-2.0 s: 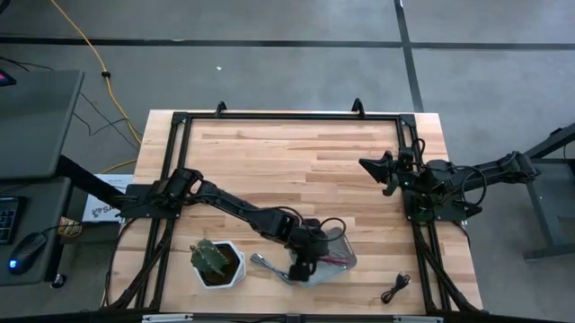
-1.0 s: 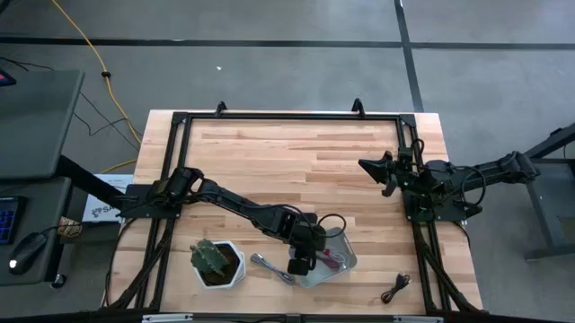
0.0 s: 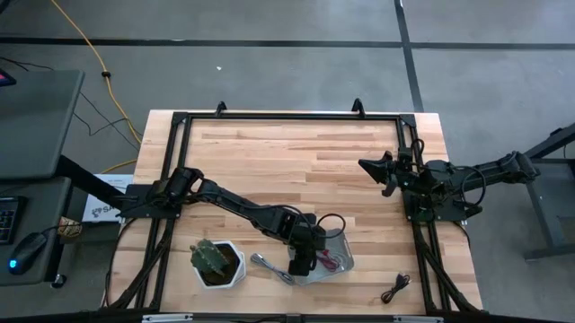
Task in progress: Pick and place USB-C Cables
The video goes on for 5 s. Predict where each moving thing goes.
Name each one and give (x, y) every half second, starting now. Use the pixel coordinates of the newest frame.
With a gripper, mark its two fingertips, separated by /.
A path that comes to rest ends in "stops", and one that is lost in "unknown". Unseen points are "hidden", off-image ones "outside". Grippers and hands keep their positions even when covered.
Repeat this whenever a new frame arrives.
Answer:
robot's left gripper: (316, 245)/(314, 259) (317, 241)/(315, 255) (324, 193)/(324, 209) (281, 139)/(281, 154) (261, 144)/(257, 157) (264, 144)/(265, 157) (264, 145)/(266, 160) (266, 158)/(266, 159) stops
robot's right gripper: (358, 161)/(358, 161) (358, 161)/(358, 161) (357, 165)/(357, 165) (357, 167)/(357, 167) (357, 172)/(357, 172) (359, 180)/(359, 180) stops

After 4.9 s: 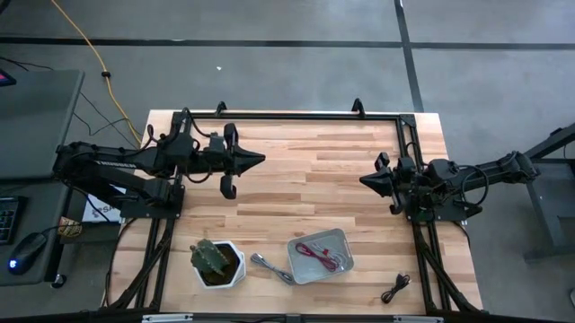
robot's right gripper: (360, 179)/(360, 179) (360, 180)/(360, 180) (360, 180)/(360, 180) (361, 179)/(361, 179) (360, 180)/(360, 180) (359, 179)/(359, 179) (357, 179)/(356, 169) (359, 183)/(356, 171) (360, 179)/(357, 166) (348, 200)/(343, 185) (382, 272)/(378, 259)

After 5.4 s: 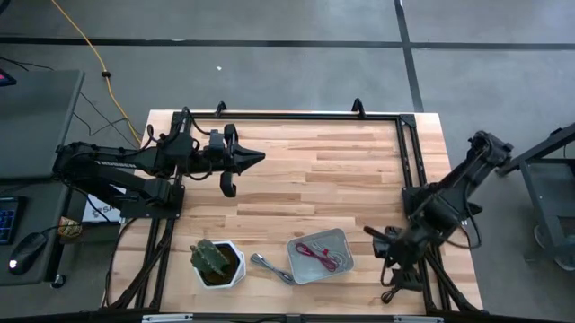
black coiled cable: (395, 288) (395, 288) (395, 288) (395, 288) (395, 288) (394, 288) (393, 286) (393, 285) (392, 283) (392, 282) (386, 278)
robot's right gripper: (393, 284)/(389, 268) (394, 293)/(389, 276) (401, 300)/(394, 283) (401, 294)/(394, 279) (396, 289)/(390, 274) (394, 286)/(388, 271) (393, 281)/(388, 266) (393, 279)/(391, 274) (395, 281)/(395, 281) (396, 282)/(396, 282) (392, 279)/(392, 279)

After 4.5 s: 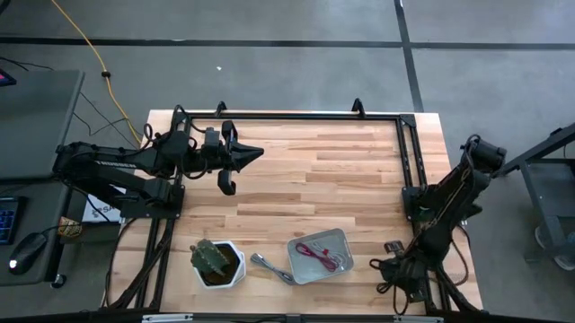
black coiled cable: (392, 282) (385, 277) (367, 257) (340, 227) (331, 201) (331, 202) (329, 213) (319, 243) (324, 249) hidden hidden
robot's right gripper: (396, 282)/(396, 282) (390, 278)/(390, 278) (372, 257)/(372, 257) (343, 228)/(343, 228) (336, 202)/(336, 202) (336, 202)/(336, 202) (336, 205)/(336, 205) (327, 244)/(327, 244) (329, 249)/(329, 249) stops

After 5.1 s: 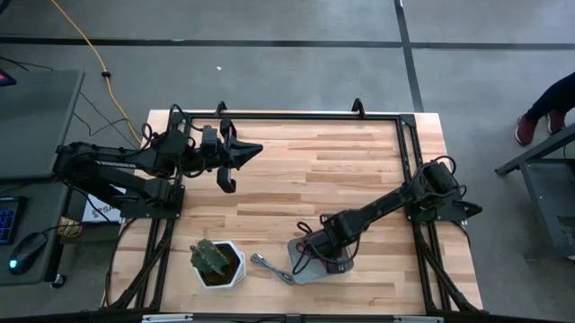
robot's left gripper: (262, 147)/(262, 147) (262, 147)/(262, 147) (262, 147)/(262, 147) (263, 147)/(263, 147) (263, 147)/(263, 147) (263, 148)/(263, 148) (264, 150)/(264, 150) (264, 150)/(264, 150) (264, 150)/(264, 150) (272, 154)/(273, 156) (272, 151)/(273, 159)
robot's right gripper: (327, 251)/(327, 248) (331, 261)/(329, 248) (338, 238)/(337, 223) (341, 213)/(343, 202) (347, 182)/(348, 169) (346, 184)/(345, 171) (344, 177)/(344, 171) (344, 176)/(344, 176) stops

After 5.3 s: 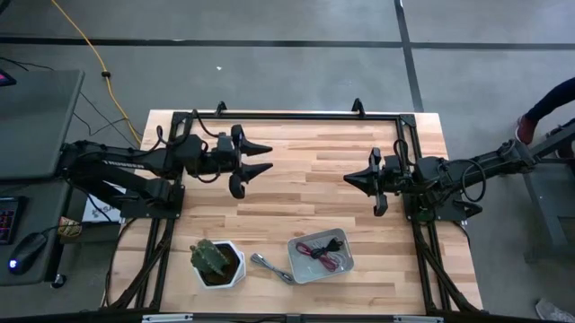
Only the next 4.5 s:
robot's left gripper: (272, 150)/(273, 164) (292, 170)/(290, 188) (283, 231)/(276, 246) (276, 256)/(268, 270) (274, 255)/(271, 270) (274, 261)/(271, 276) (274, 259)/(270, 274) (274, 262)/(271, 272) (273, 267)/(272, 268) (271, 269)/(271, 269)

